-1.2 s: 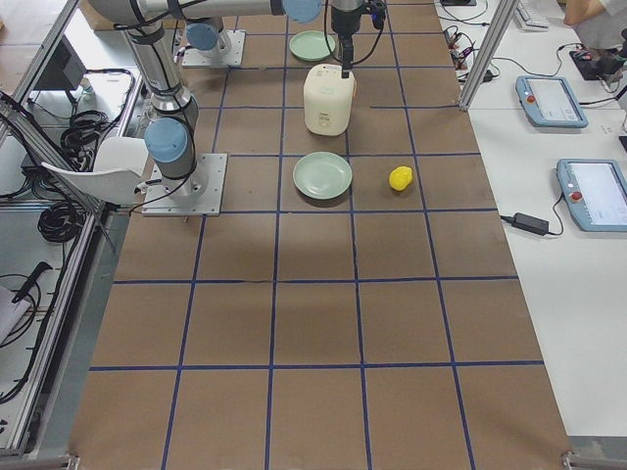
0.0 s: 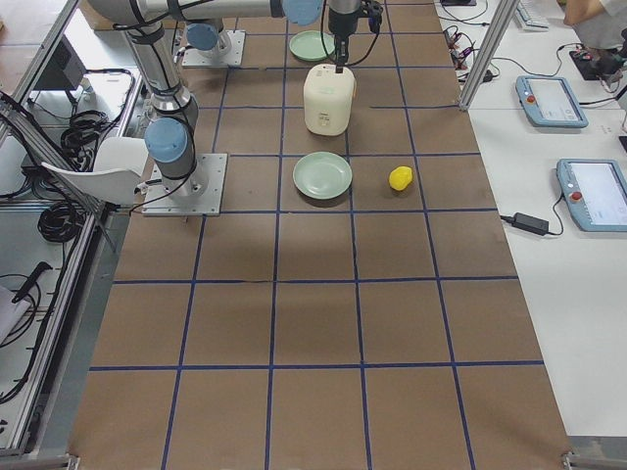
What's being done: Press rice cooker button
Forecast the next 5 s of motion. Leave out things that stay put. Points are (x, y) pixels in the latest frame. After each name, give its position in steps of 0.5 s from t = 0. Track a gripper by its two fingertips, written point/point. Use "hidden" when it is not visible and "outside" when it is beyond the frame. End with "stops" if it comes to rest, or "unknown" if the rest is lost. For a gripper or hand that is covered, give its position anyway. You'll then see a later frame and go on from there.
black robot gripper: (338, 73)/(341, 73) (334, 71)/(337, 71) (330, 69)/(333, 69) (328, 73)/(331, 73) (327, 80)/(329, 80) (326, 85)/(328, 85) (324, 89)/(327, 89) stops

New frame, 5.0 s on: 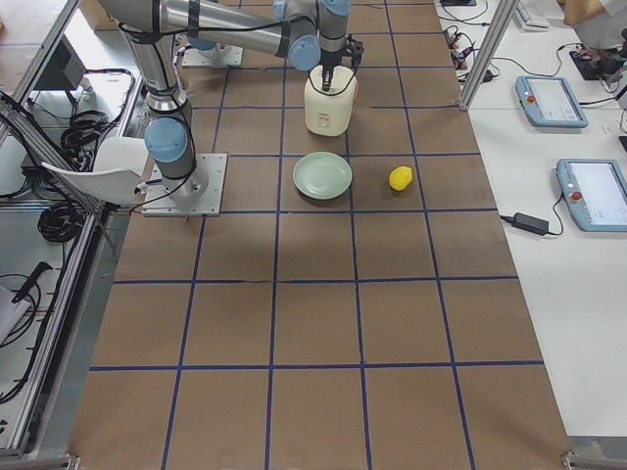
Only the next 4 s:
cream rice cooker: (330, 100) (330, 100) (330, 98) (330, 94) (331, 88) (331, 82) stops
black robot gripper: (324, 91)/(327, 91) (323, 92)/(326, 92) (337, 84)/(340, 84) (348, 77)/(351, 77) stops

